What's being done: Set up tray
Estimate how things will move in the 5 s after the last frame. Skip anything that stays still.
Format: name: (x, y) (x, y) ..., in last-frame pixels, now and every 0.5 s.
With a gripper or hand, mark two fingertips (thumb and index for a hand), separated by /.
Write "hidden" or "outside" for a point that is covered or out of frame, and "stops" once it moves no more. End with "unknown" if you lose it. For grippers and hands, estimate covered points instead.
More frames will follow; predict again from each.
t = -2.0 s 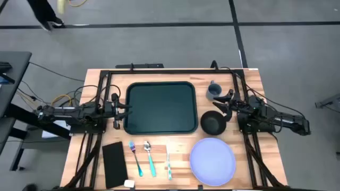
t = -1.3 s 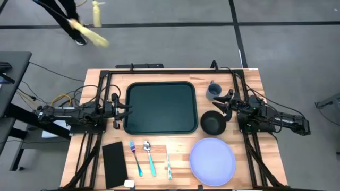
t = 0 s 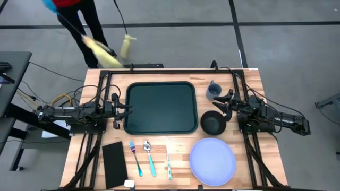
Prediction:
blue-grey mug: (214, 91) (214, 91) (214, 91) (214, 91) (214, 91) (214, 91) (214, 91) (214, 91) (214, 91) (213, 89) (195, 86)
hand in blue glove on the left: (57, 10)/(56, 13) (36, 44)/(34, 48) (39, 66)/(38, 70) (55, 40)/(54, 44) (94, 11)/(93, 14) (125, 4)/(124, 6) outside outside outside outside outside
robot's left gripper: (133, 107)/(133, 112) (133, 107)/(132, 109) (128, 95)/(126, 94) (129, 90)/(128, 90) (140, 86)/(141, 87) (137, 80)/(140, 81) (134, 92)/(138, 93) stops
robot's right gripper: (212, 103)/(213, 99) (212, 103)/(213, 99) (213, 101)/(213, 97) (233, 78)/(231, 78) (209, 81)/(209, 80) (211, 78)/(215, 76) (209, 88)/(212, 86) (207, 90)/(210, 88) (207, 92)/(210, 91) (207, 91)/(207, 91) (189, 85)/(189, 85)

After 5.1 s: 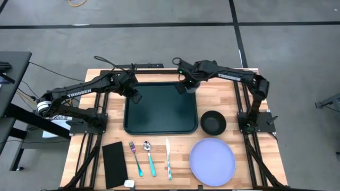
robot's left gripper: (135, 91)/(138, 94) (135, 91)/(138, 94) (135, 91)/(138, 94) (135, 91)/(138, 94) (135, 91)/(138, 94) (142, 101)/(143, 104) (154, 120)/(154, 124) (153, 123)/(154, 127) (153, 123)/(154, 127) (153, 123)/(154, 127) (154, 130)/(154, 134)
robot's right gripper: (187, 86)/(187, 85) (180, 91)/(180, 91) (179, 89)/(179, 89) (178, 91)/(181, 87) (185, 93)/(191, 89) (198, 121)/(204, 117) (205, 138)/(210, 134) (205, 135)/(208, 131) (201, 132)/(204, 129) (200, 132)/(203, 128) (193, 144)/(196, 140)

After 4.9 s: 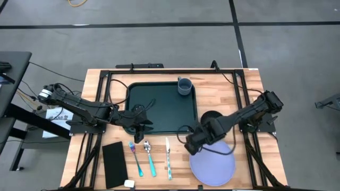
robot's left gripper: (153, 125)/(154, 129) (164, 136)/(166, 140) (168, 146)/(169, 150) (167, 142)/(168, 146) stops
robot's right gripper: (194, 142)/(197, 138) (194, 147)/(199, 146) (215, 153)/(220, 152) (227, 164)/(231, 163) (205, 148)/(206, 144) (215, 132)/(216, 128) (220, 140)/(219, 137) (229, 140)/(230, 139) (232, 145)/(234, 143) (230, 148)/(232, 146) (229, 152)/(231, 149)

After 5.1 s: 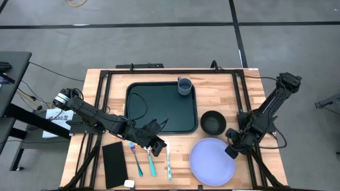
lavender plate: (212, 161) (213, 167) (198, 160) (172, 125) (167, 116) (168, 112) (170, 109) (174, 109) stops
robot's left gripper: (165, 142)/(167, 145) (164, 144)/(166, 147) (150, 129)/(153, 132) (139, 120)/(142, 123) (128, 112)/(131, 115) (122, 106)/(124, 110) stops
robot's right gripper: (229, 152)/(231, 150) (228, 153)/(228, 152) (214, 147)/(214, 147) (192, 115)/(192, 115) (185, 109)/(185, 109) (188, 107)/(188, 107) (189, 105)/(189, 105) (193, 105)/(193, 105) (196, 108)/(196, 108) (192, 105)/(193, 105) (188, 109)/(192, 106)

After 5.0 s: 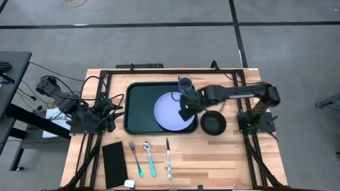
black bowl: (213, 123) (213, 123) (213, 123) (213, 123) (213, 123) (213, 123) (213, 122) (204, 115) (188, 106) (180, 107) (176, 108)
robot's right gripper: (189, 110)/(193, 108) (211, 133)/(217, 126) (211, 144)/(216, 136) (207, 138)/(211, 131) (204, 136)/(208, 129) (206, 137)/(210, 130) (208, 134)/(208, 134) (200, 125)/(200, 125) (188, 116)/(188, 116) (178, 116)/(178, 116) (176, 119)/(176, 119)

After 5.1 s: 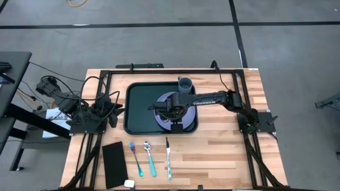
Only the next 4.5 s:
robot's left gripper: (123, 106)/(125, 109) (123, 106)/(125, 109) (124, 107)/(126, 110) (126, 110)/(129, 113) (127, 115)/(130, 116) (127, 115)/(130, 116) (126, 121)/(129, 122) (126, 121)/(129, 122) (125, 123)/(129, 124) (117, 141)/(119, 144)
robot's right gripper: (176, 119)/(176, 118) (176, 119)/(176, 116) (180, 126)/(179, 123) (199, 126)/(197, 123) (226, 117)/(223, 114) (250, 111)/(247, 108) (236, 116)/(233, 112) (216, 113)/(215, 110) (213, 114)/(213, 113) (213, 115)/(212, 113)

